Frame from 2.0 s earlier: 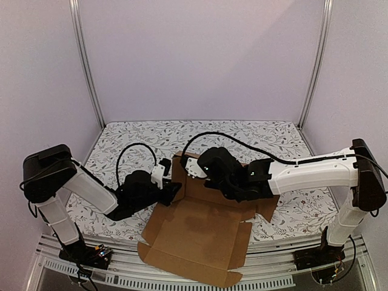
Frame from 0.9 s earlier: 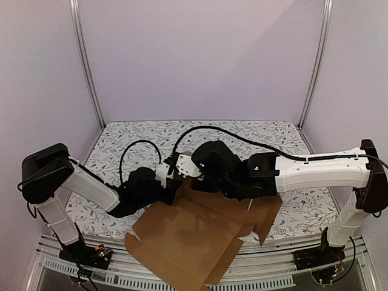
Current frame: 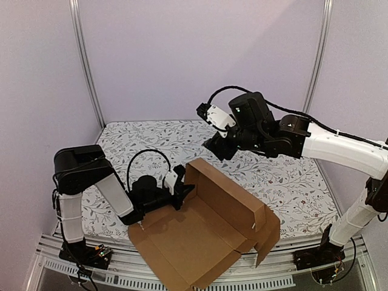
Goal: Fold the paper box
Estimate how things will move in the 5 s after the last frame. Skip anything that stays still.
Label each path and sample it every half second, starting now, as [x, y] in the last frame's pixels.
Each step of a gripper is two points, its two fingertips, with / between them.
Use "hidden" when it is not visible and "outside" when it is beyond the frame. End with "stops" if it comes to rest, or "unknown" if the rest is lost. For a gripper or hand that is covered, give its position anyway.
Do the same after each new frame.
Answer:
robot's left gripper: [194, 186]/[194, 186] [200, 183]/[200, 184] [201, 184]/[201, 185] [199, 182]/[202, 186] [201, 179]/[201, 180] [199, 176]/[204, 183] [197, 180]/[202, 187] [197, 186]/[201, 192] [200, 190]/[200, 190] [197, 186]/[203, 193] [198, 167]/[204, 175]
robot's right gripper: [205, 144]/[218, 128] [202, 137]/[202, 137] [195, 156]/[195, 156] [191, 160]/[191, 160] stops

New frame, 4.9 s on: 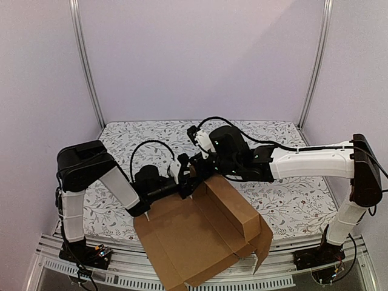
brown cardboard box: [204, 226] [203, 226] [200, 226] [199, 226] [199, 226] [198, 224] [201, 208] [201, 199] [198, 194] stops
robot's left gripper: [198, 169]/[204, 177] [200, 164]/[203, 169] [202, 166]/[203, 167] [198, 168]/[204, 176] [200, 177]/[202, 180] [202, 179]/[202, 179] [189, 165]/[190, 165] [177, 160]/[177, 160] [164, 167]/[164, 167] [162, 169]/[162, 169] [162, 170]/[163, 170]
robot's right gripper: [191, 162]/[191, 162] [191, 162]/[191, 162] [191, 161]/[191, 161] [191, 162]/[191, 162] [191, 161]/[191, 161] [191, 162]/[195, 159] [209, 152]/[222, 142] [237, 142]/[246, 136] [248, 152]/[248, 152] [245, 153]/[245, 153] [234, 158]/[234, 158]

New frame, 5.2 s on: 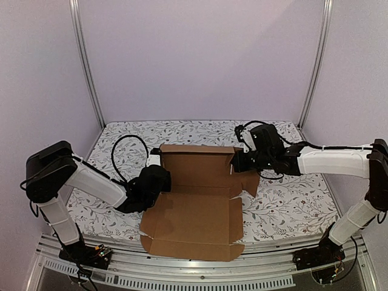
brown cardboard box: [197, 195] [198, 195] [198, 194] [198, 192] [199, 188] [198, 174] [196, 168] [195, 166] [195, 165] [195, 170] [193, 170]
robot's left gripper: [162, 170]/[163, 170] [163, 170]/[164, 170] [163, 170]/[163, 170] [164, 169]/[164, 169] [163, 166]/[163, 166] [160, 157]/[160, 157] [163, 151]/[163, 151] stops
robot's right gripper: [231, 159]/[231, 159] [228, 154]/[228, 154] [223, 149]/[223, 149] [228, 158]/[228, 158] [243, 152]/[243, 152] [280, 151]/[280, 151] [260, 157]/[260, 157] [238, 147]/[238, 147] [233, 143]/[233, 143] [226, 151]/[226, 151] [234, 157]/[235, 157]

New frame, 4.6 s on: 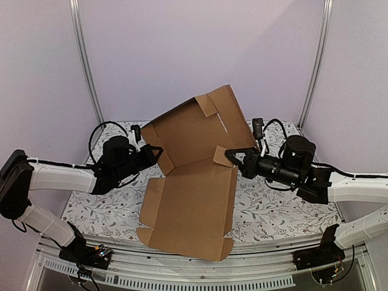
brown cardboard box: [195, 170] [193, 170] [192, 173] [190, 182] [187, 188] [184, 191] [181, 188] [180, 186] [181, 184] stops
robot's right gripper: [226, 153]/[226, 153] [235, 158]/[237, 157] [253, 169]/[261, 161] [262, 165]/[274, 149] [247, 168]/[254, 151] [231, 169]/[236, 155] [222, 165]/[227, 153] [211, 167]/[218, 155] [214, 159]/[226, 148] [214, 154]/[227, 144] [212, 151]/[225, 144]

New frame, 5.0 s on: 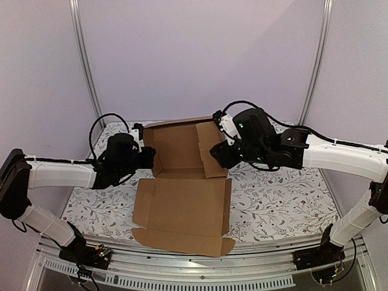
brown cardboard box: [183, 183] [185, 182] [187, 183] [188, 187] [190, 196] [191, 201] [191, 203] [191, 204] [196, 198] [197, 197] [197, 203]
robot's left gripper: [155, 151]/[155, 151] [154, 151]/[154, 151] [152, 153]/[152, 153] [150, 159]/[150, 159] [153, 170]/[154, 170] [153, 176]/[159, 175] [149, 176]/[163, 176] [144, 182]/[159, 184] [156, 174]/[164, 177] [155, 172]/[161, 175] [141, 169]/[149, 172]
robot's right gripper: [212, 151]/[225, 144] [212, 149]/[225, 142] [219, 147]/[228, 144] [226, 149]/[226, 149] [225, 163]/[226, 163] [224, 170]/[224, 170] [222, 170]/[223, 170] [217, 168]/[217, 168] [217, 161]/[217, 161] [217, 160]/[217, 160] [215, 165]/[216, 165]

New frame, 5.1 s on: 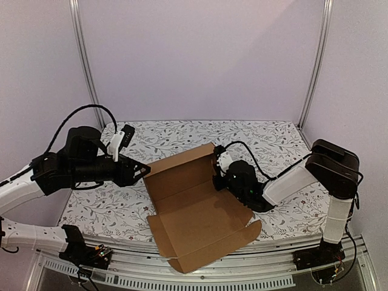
brown cardboard box: [197, 204] [196, 209] [196, 209] stops
robot's left gripper: [143, 166]/[150, 169] [184, 144]/[184, 144] [206, 140]/[206, 140] [216, 147]/[216, 147] [217, 152]/[217, 152] stops
robot's right gripper: [215, 165]/[215, 164] [212, 168]/[213, 167] [211, 167]/[212, 167] [211, 169]/[212, 169] [211, 171]/[214, 169] [211, 171]/[221, 166] [212, 167]/[221, 163] [213, 163]/[213, 163] [211, 163]/[215, 161] [212, 160]/[213, 160] [209, 167]/[219, 163]

